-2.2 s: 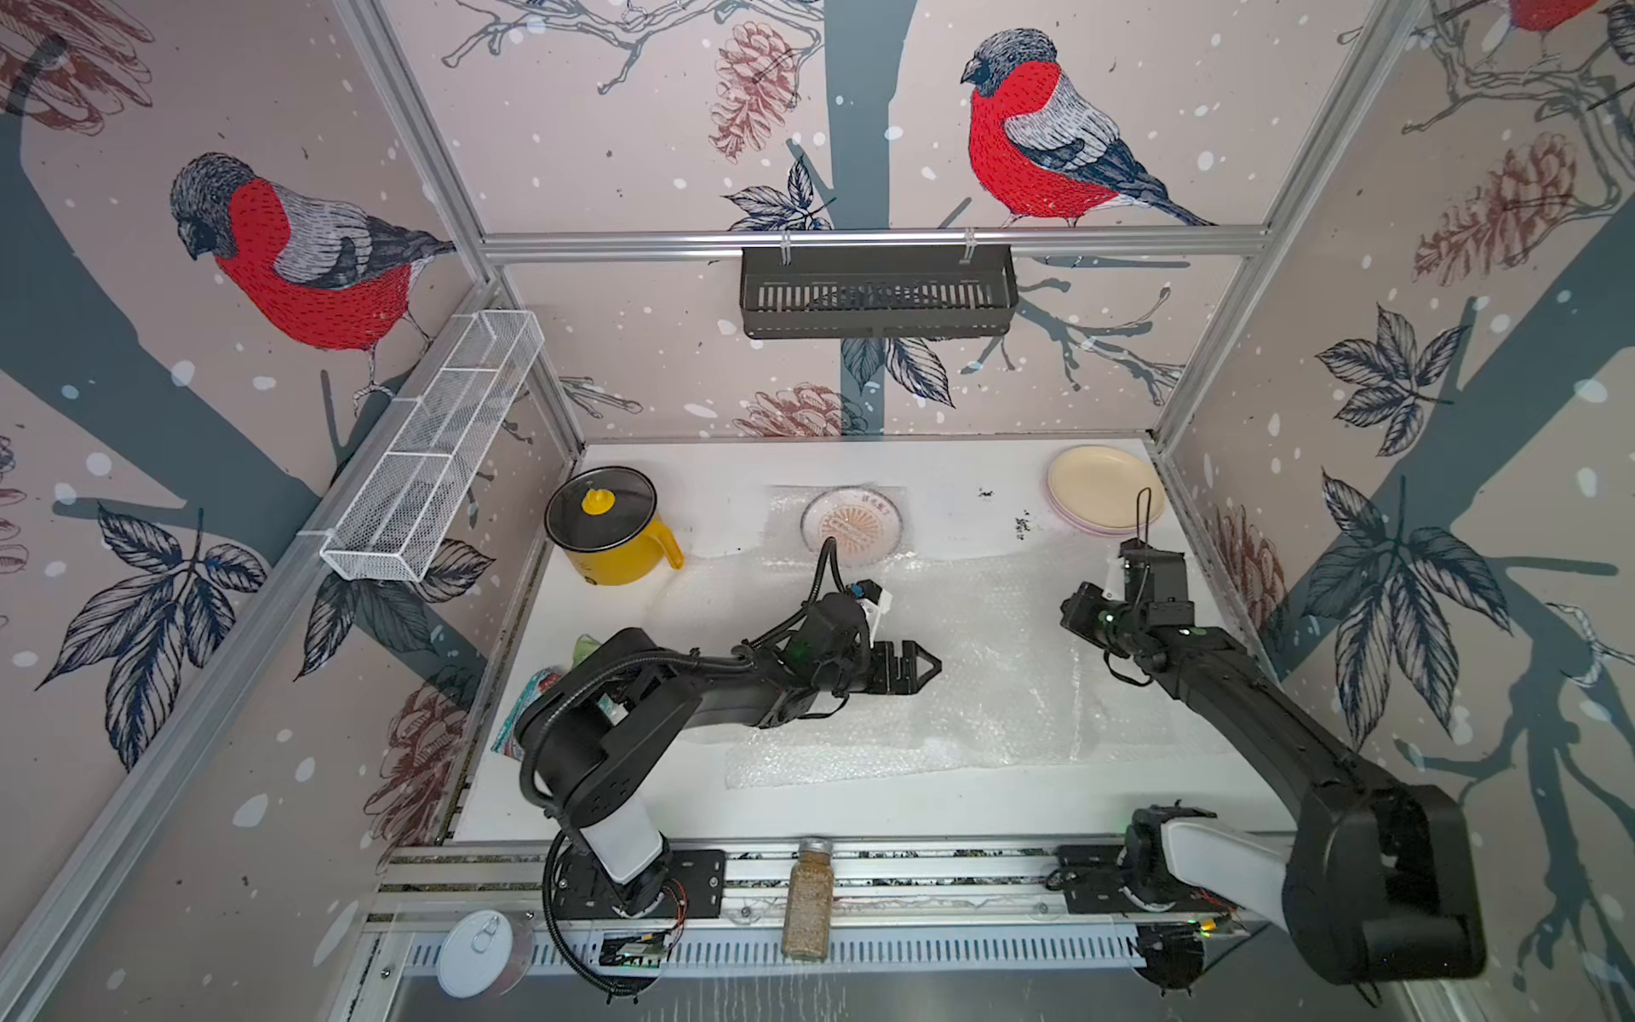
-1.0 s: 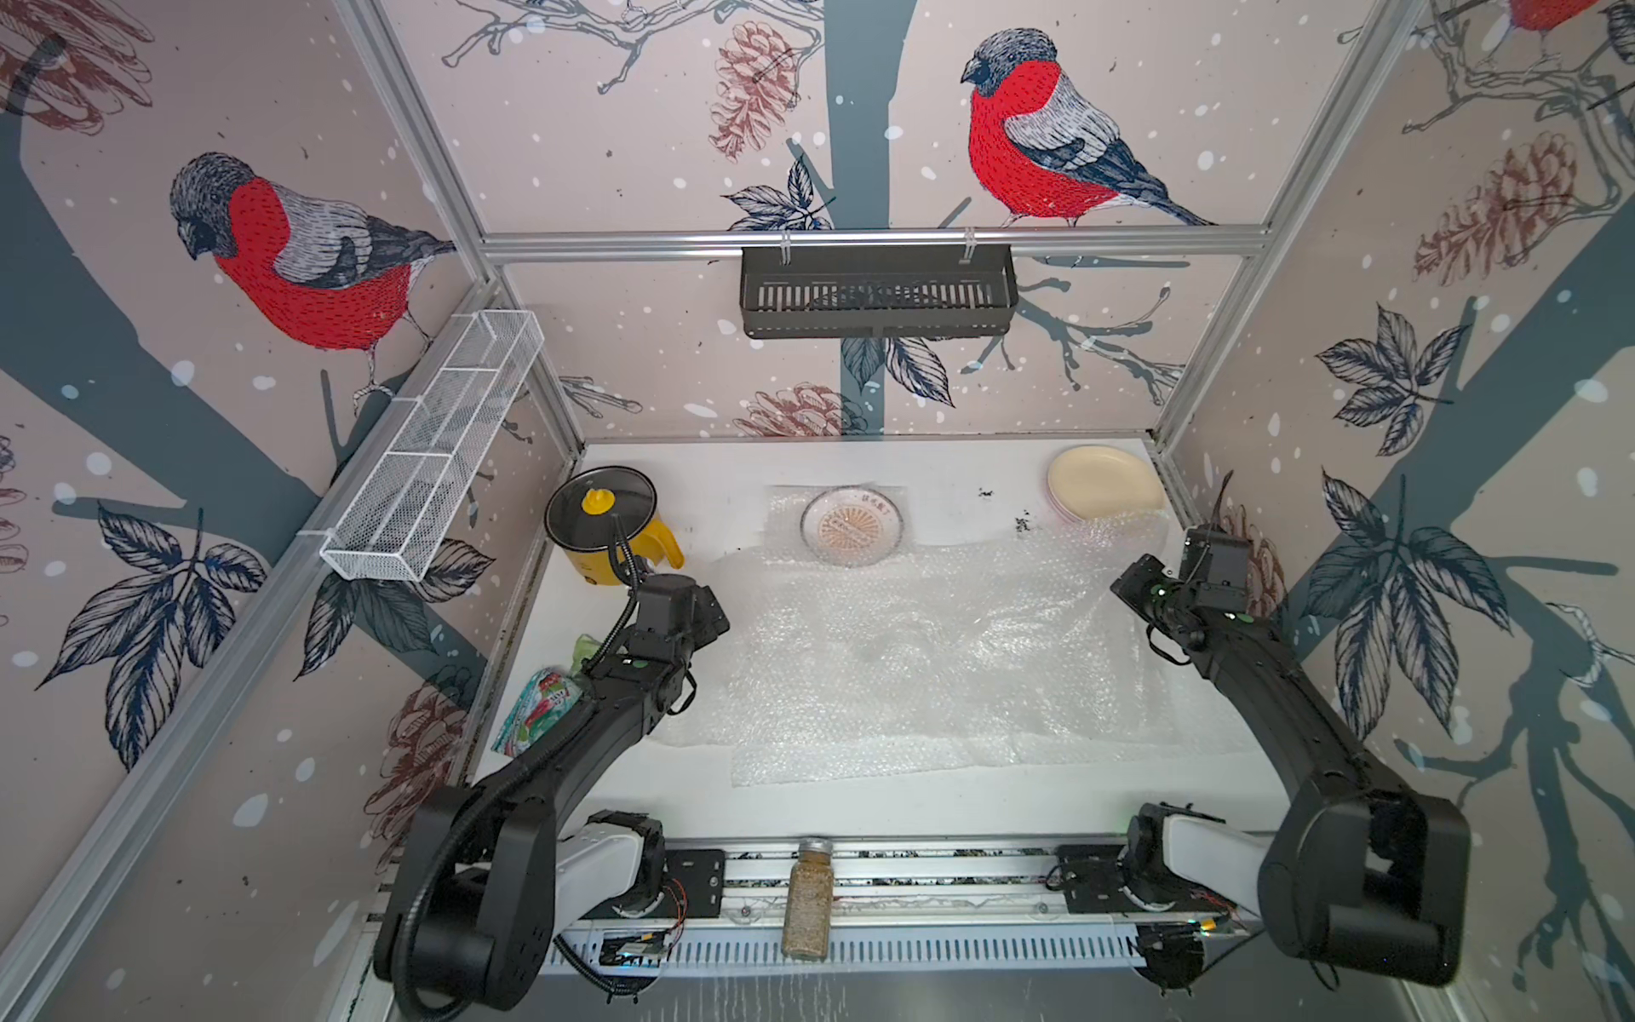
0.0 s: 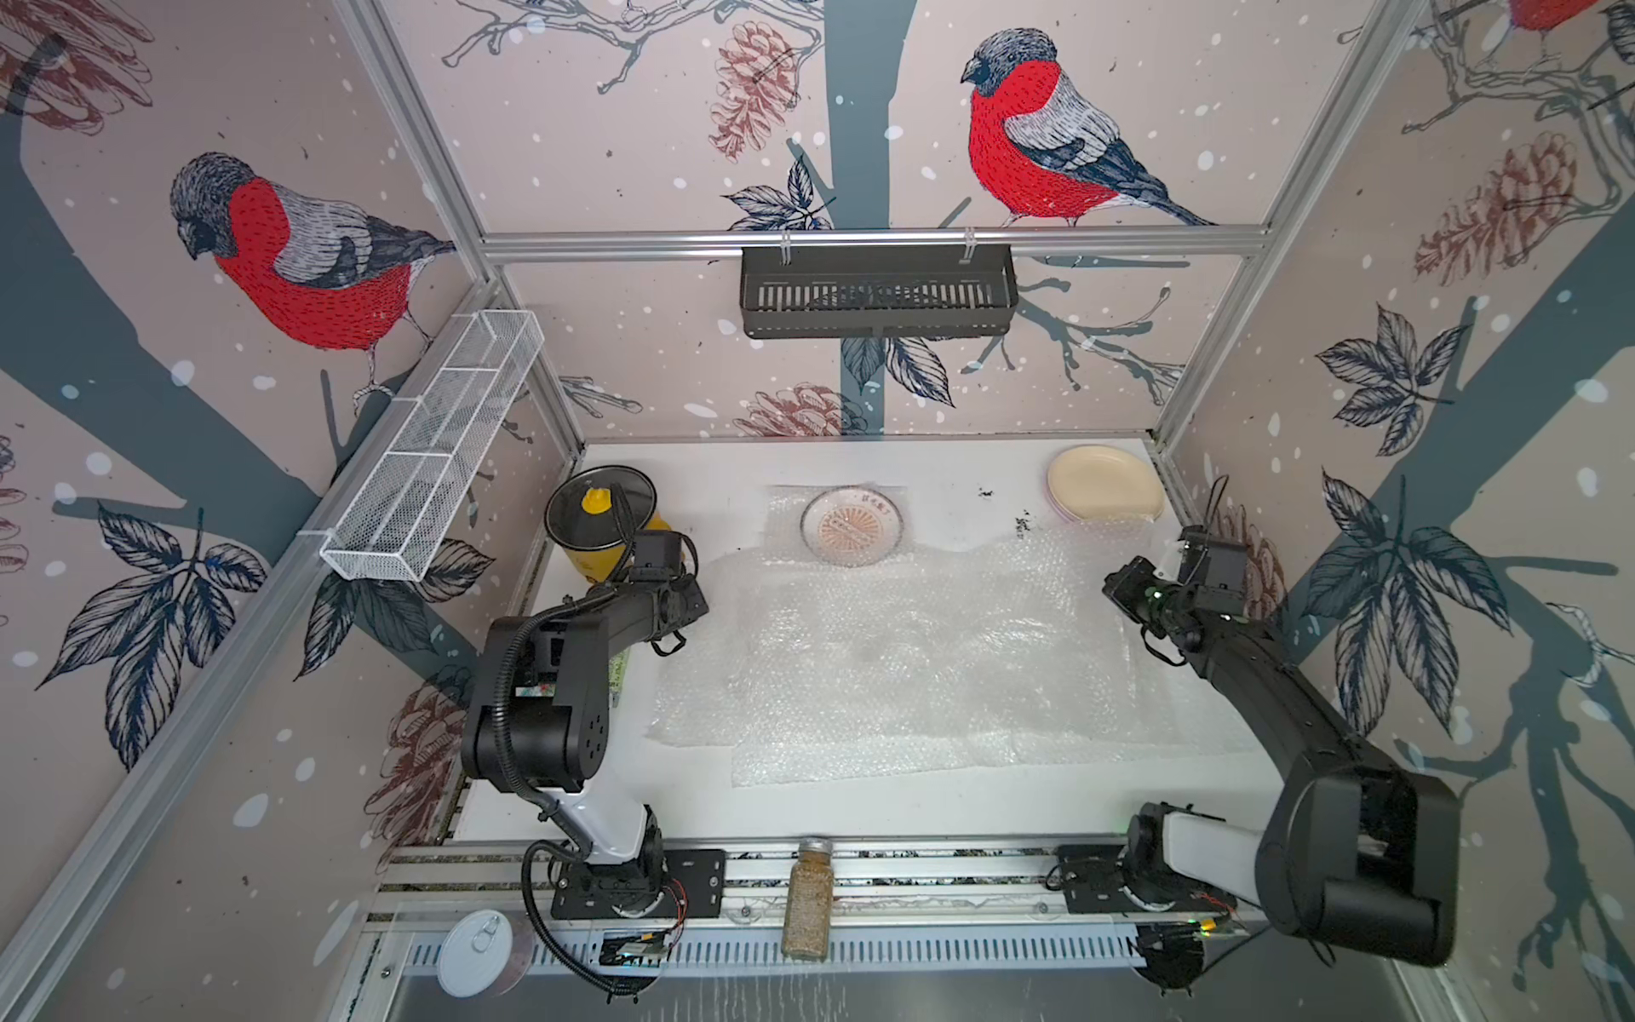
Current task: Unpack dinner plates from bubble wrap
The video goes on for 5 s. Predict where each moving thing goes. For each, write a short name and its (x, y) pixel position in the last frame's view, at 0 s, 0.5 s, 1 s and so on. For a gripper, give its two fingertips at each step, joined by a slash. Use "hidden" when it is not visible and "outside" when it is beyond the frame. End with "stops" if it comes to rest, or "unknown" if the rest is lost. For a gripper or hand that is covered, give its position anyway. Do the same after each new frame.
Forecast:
large bubble wrap sheet: (907, 644) (931, 631) (971, 613) (1013, 643) (1015, 655) (1006, 661) (999, 665) (996, 667) (996, 667) (990, 667) (964, 670)
robot's left gripper: (677, 610)/(687, 606) (677, 574)/(678, 573) (698, 568)/(699, 567) (763, 592)/(765, 591) (769, 614)/(771, 613) (771, 614)/(773, 614) (742, 628)/(768, 617) (755, 604)/(807, 591) (862, 647)/(910, 646) (843, 654)/(890, 646) (772, 658)/(817, 638)
robot's right gripper: (1107, 578)/(1109, 580) (1134, 549)/(1135, 551) (1238, 554)/(1241, 557) (1322, 568)/(1329, 577) (1267, 604)/(1270, 608) (1242, 602)/(1246, 608) (1203, 572)/(1233, 617) (1130, 532)/(1178, 574) (1088, 623)/(1137, 663) (1062, 630)/(1107, 669) (1025, 635)/(1064, 673)

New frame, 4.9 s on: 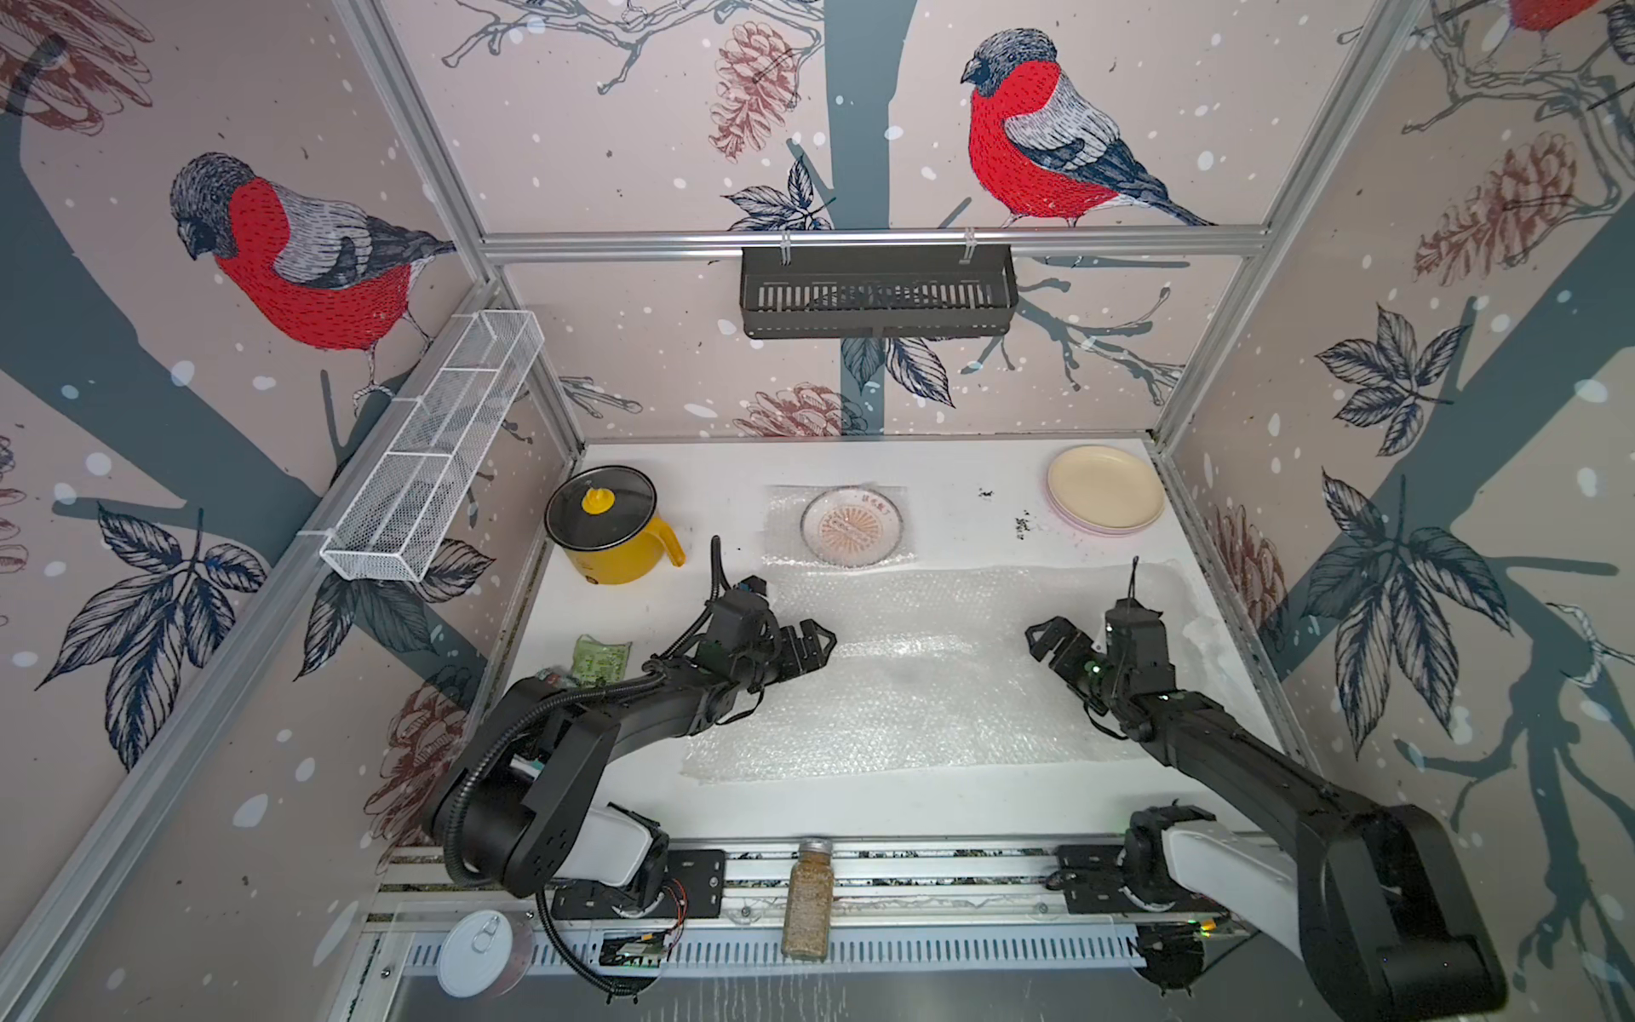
white plate with orange pattern: (851, 526) (851, 526) (851, 526) (851, 526) (857, 515) (871, 491) (940, 631) (1007, 687) stops
small bubble wrap sheet: (838, 524) (838, 524) (838, 524) (838, 524) (844, 511) (858, 483) (930, 613) (1001, 669) stops
robot's left gripper: (788, 657)/(833, 640) (777, 614)/(818, 590) (810, 588)/(838, 553) (819, 574)/(842, 542) (822, 536)/(828, 529) (826, 507)/(828, 506) (881, 616)/(883, 616) (950, 655)/(952, 655) (945, 649)/(954, 648) (944, 656)/(988, 679) (978, 700)/(1019, 745)
robot's right gripper: (1029, 633)/(1069, 671) (1025, 585)/(1066, 618) (1017, 591)/(1061, 618) (1019, 600)/(1064, 626) (1018, 604)/(1064, 631) (1030, 572)/(1079, 597) (1054, 563)/(1107, 588) (1050, 603)/(1102, 629) (1046, 623)/(1098, 651) (1054, 649)/(1083, 669) (1047, 674)/(1061, 684)

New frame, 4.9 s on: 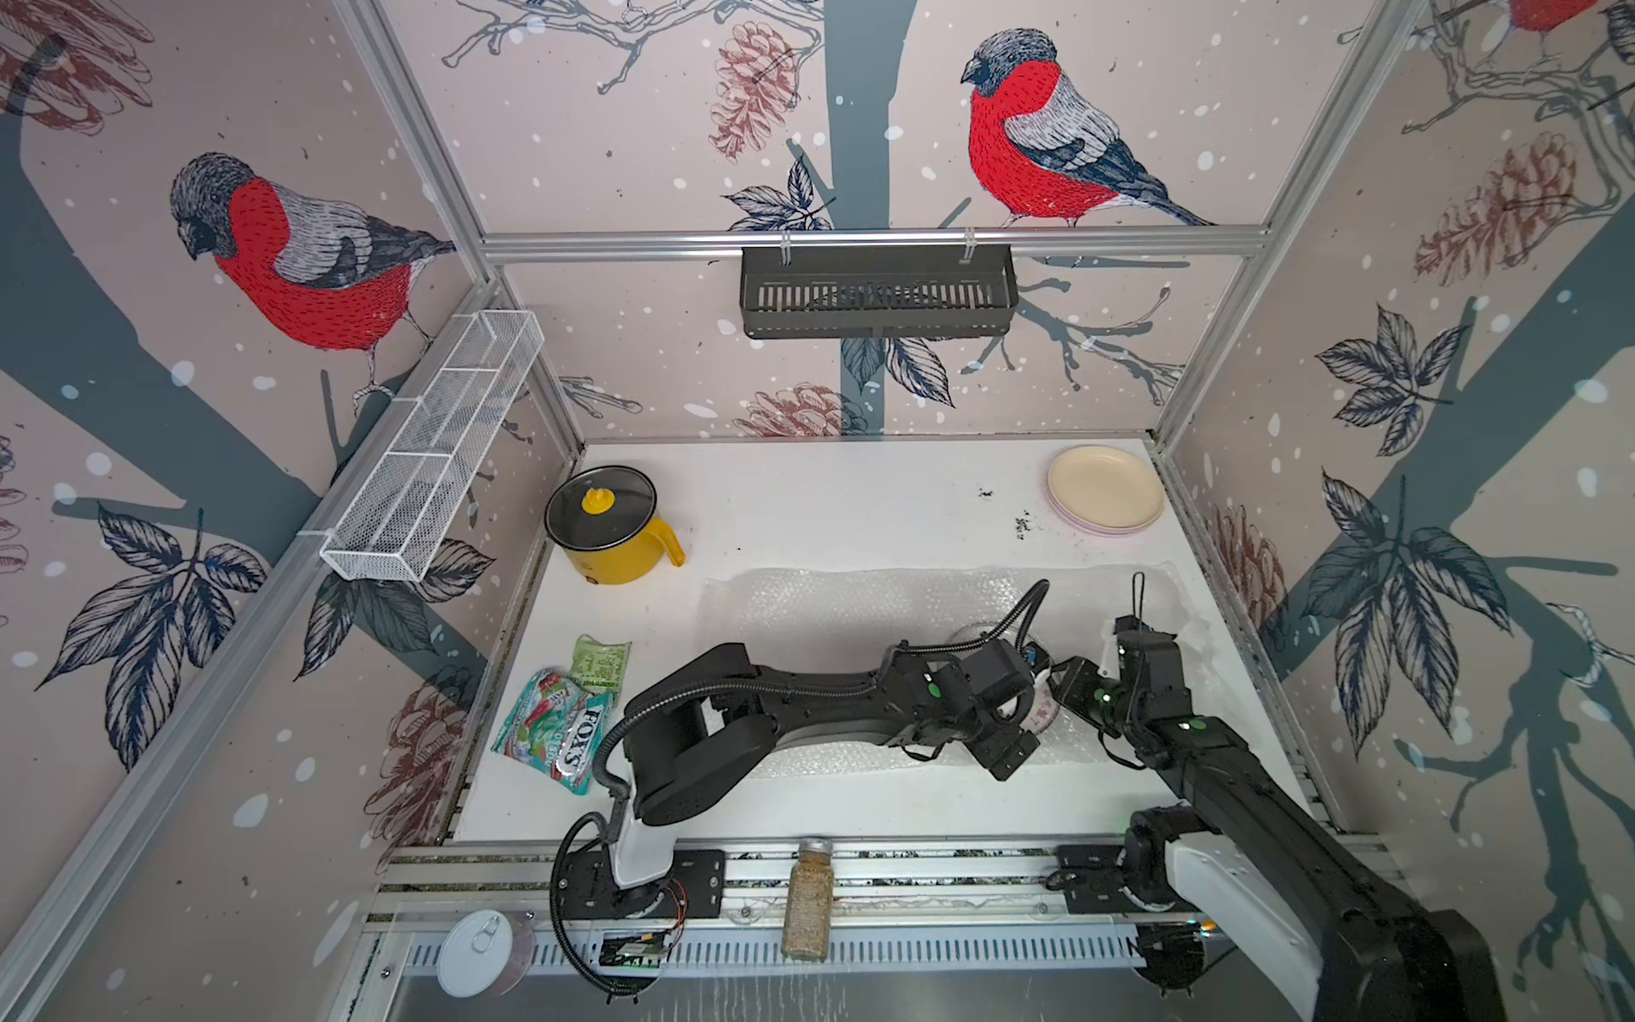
white plate with orange pattern: (999, 680) (994, 677) (991, 680) (985, 684) (976, 690) (973, 690) (966, 687) (967, 685) (968, 682) (961, 680) (953, 667)
small bubble wrap sheet: (996, 667) (991, 664) (989, 667) (983, 671) (976, 675) (973, 675) (968, 675) stops
robot's left gripper: (985, 702)/(1028, 750) (967, 697)/(995, 724) (974, 691)/(975, 693) (962, 679)/(967, 683) (902, 675)/(937, 692) (900, 652)/(930, 655) (908, 655)/(921, 655) (911, 652)/(912, 652) stops
robot's right gripper: (1046, 672)/(1064, 684) (1051, 672)/(1060, 678) (1048, 676)/(1062, 686) (1044, 676)/(1062, 688) (1041, 654)/(1059, 665) (998, 623)/(1017, 632) (993, 632)/(997, 633) (992, 626)/(1016, 633) (994, 655)/(998, 656) (984, 650)/(985, 651) (956, 632)/(959, 633)

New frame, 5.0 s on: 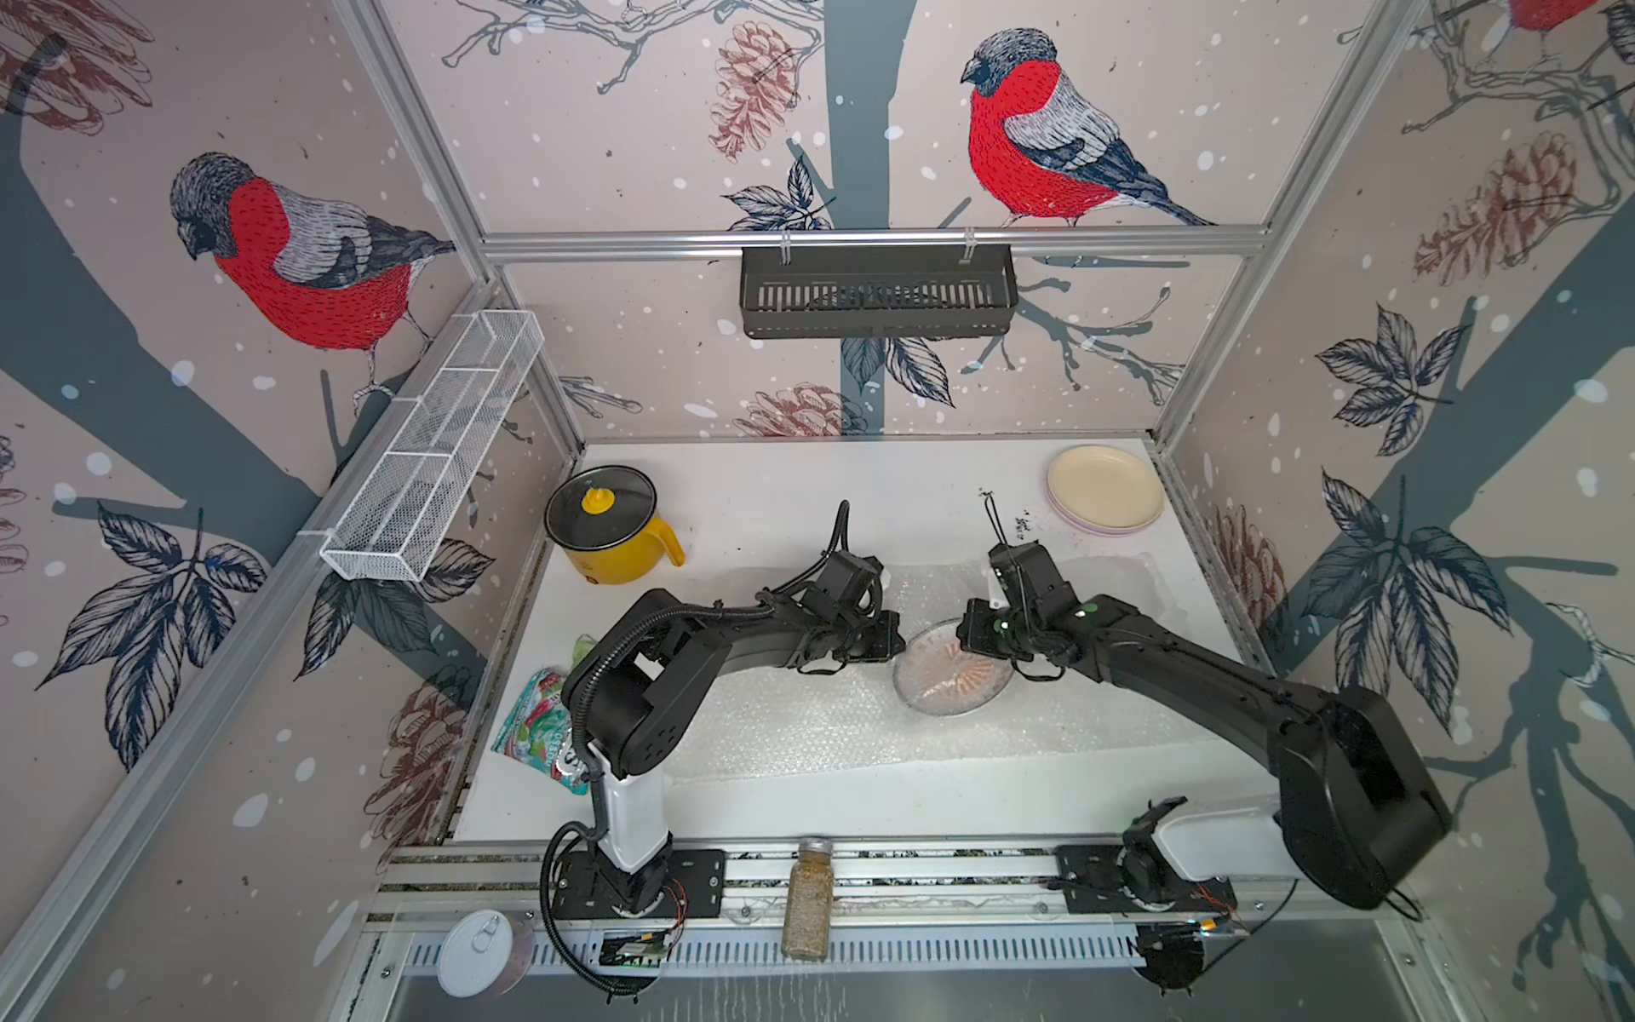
white plate with orange pattern: (953, 667) (958, 670) (961, 667) (961, 654) (968, 638) (1004, 611) (1004, 617) (1005, 621) (1007, 621) (1003, 605) (969, 589)
small bubble wrap sheet: (961, 664) (961, 663) (961, 658) (961, 649) (967, 637) (996, 613) (996, 616) (996, 618) (996, 618) (993, 606) (964, 593)
robot's left gripper: (904, 646)/(906, 646) (910, 635)/(911, 635) (908, 634)/(914, 634) (907, 644)/(911, 643) (908, 616)/(928, 611) (863, 612)/(902, 601) (951, 675)/(991, 740) (1006, 625)/(1052, 688) (1007, 630)/(1032, 655) (1016, 630)/(1020, 633) (977, 592)/(981, 594)
robot's right gripper: (956, 632)/(959, 633) (983, 611)/(1001, 617) (1004, 643)/(1029, 655) (1003, 637)/(1009, 639) (1012, 608)/(1014, 609) (1051, 580)/(1054, 581) (1038, 590)/(1041, 591) (1031, 596)/(1034, 597) (1033, 594)/(1036, 594) (1023, 576)/(1027, 577) (992, 486)/(1058, 503)

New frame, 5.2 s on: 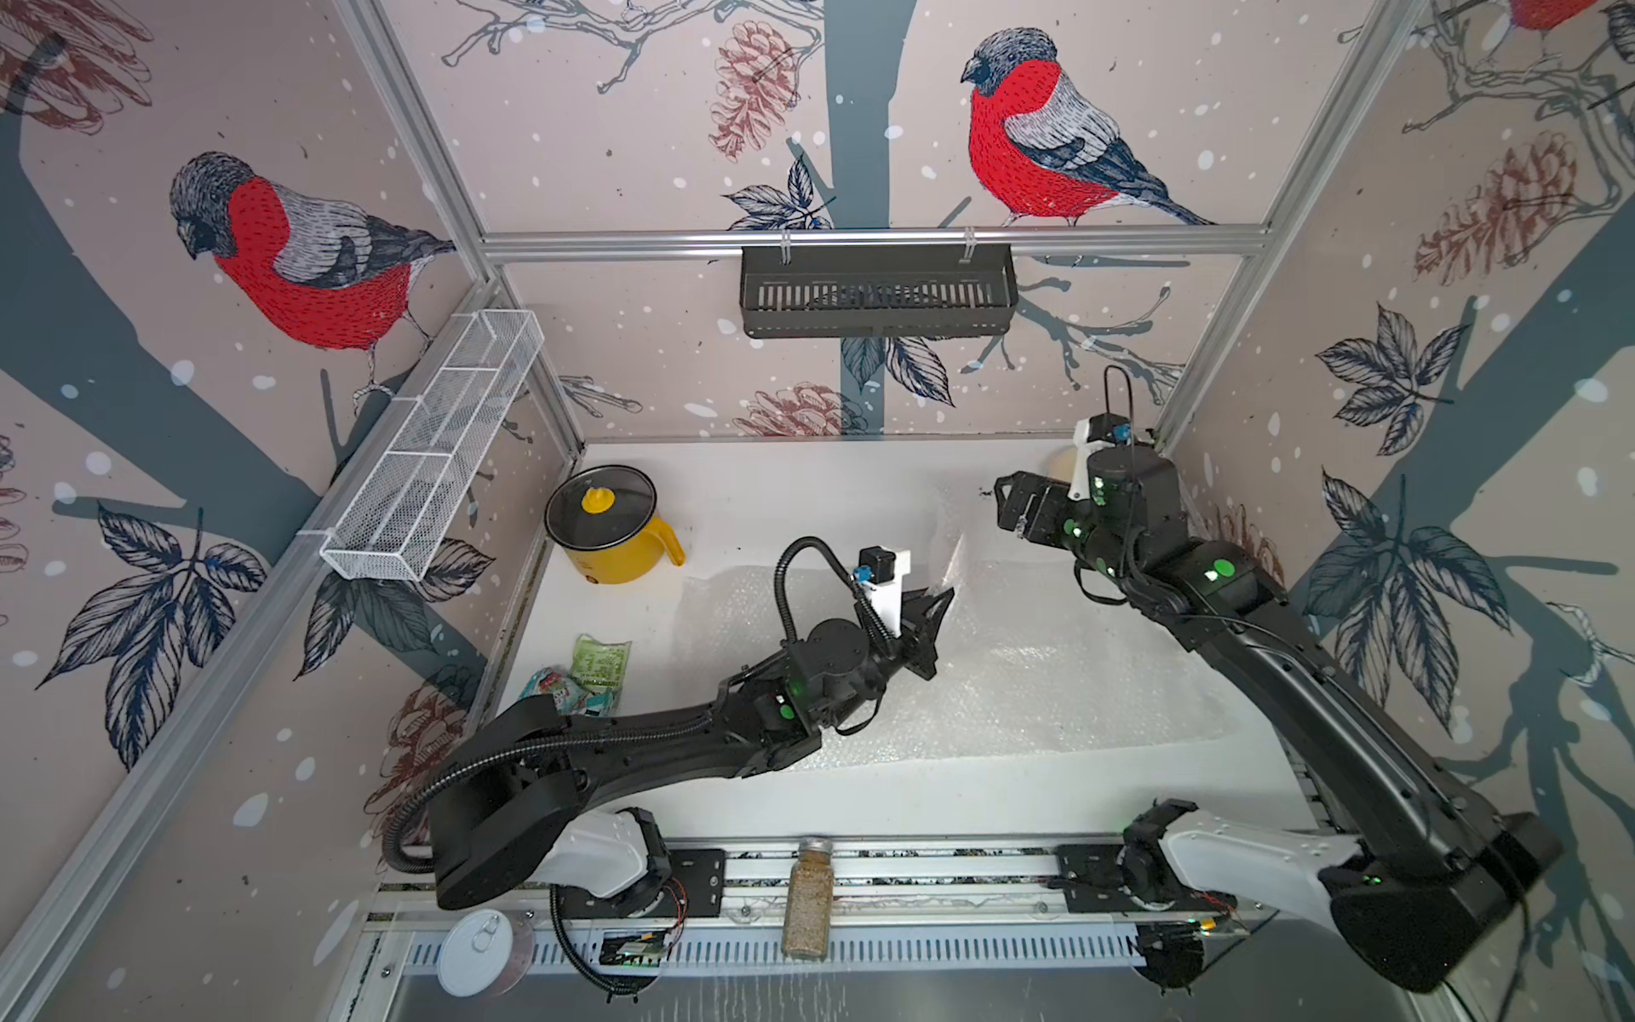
white plate with orange pattern: (948, 583) (932, 618) (915, 644) (897, 664) (885, 682) stops
small bubble wrap sheet: (945, 588) (936, 620) (922, 644) (901, 662) (888, 678) stops
robot's left gripper: (948, 587)/(951, 589) (930, 619)/(933, 619) (891, 624)/(906, 623) (822, 636)/(856, 629) (807, 617)/(861, 621) (833, 653)/(876, 650) (819, 685)/(861, 673) (819, 682)/(860, 669) (818, 682)/(858, 669) (811, 681)/(851, 665) (811, 677)/(849, 659)
robot's right gripper: (999, 483)/(1064, 500) (984, 555)/(1045, 568) (964, 591)/(1023, 601) (942, 600)/(1002, 606) (906, 586)/(964, 589) (887, 608)/(932, 608) (900, 612)/(912, 612) (889, 618)/(916, 617) (889, 612)/(923, 612) (911, 622)/(912, 622) (905, 629)/(906, 629)

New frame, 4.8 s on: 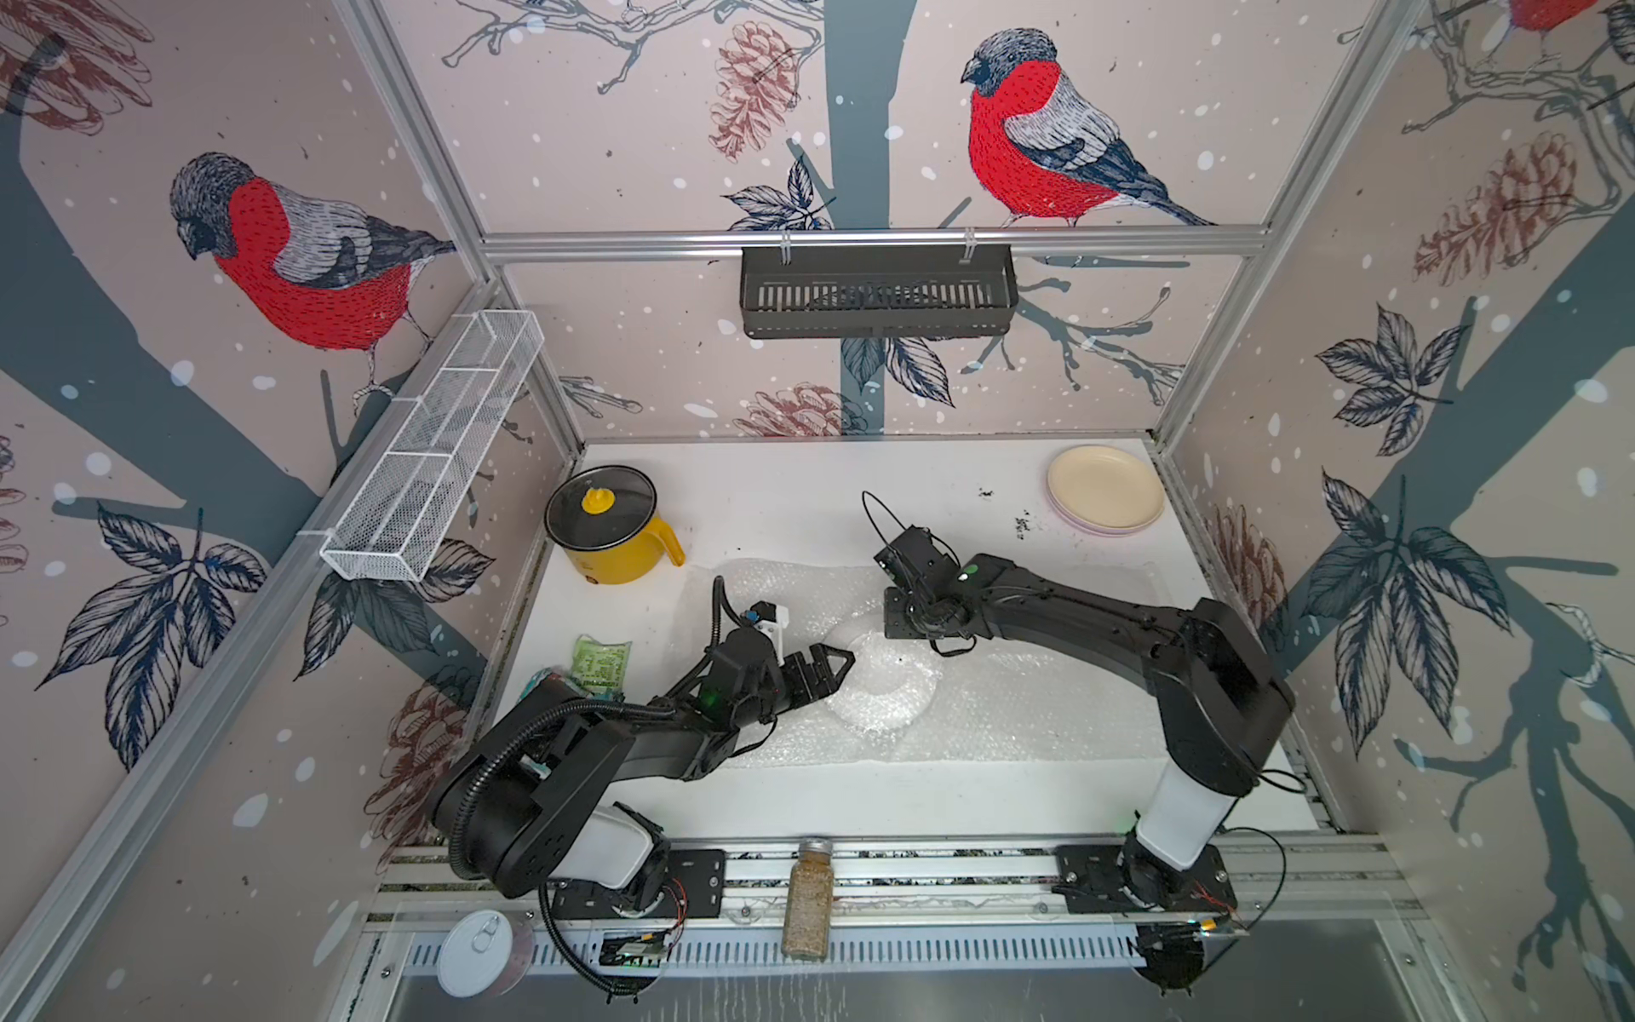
robot's right gripper: (902, 618)/(903, 619) (902, 645)/(903, 645) (920, 683)/(922, 683) (898, 671)/(924, 671) (911, 672)/(927, 672) (913, 663)/(915, 663) (934, 669)/(935, 669) (943, 655)/(952, 656) (861, 639)/(898, 628) (843, 666)/(867, 654) (853, 665)/(854, 664)

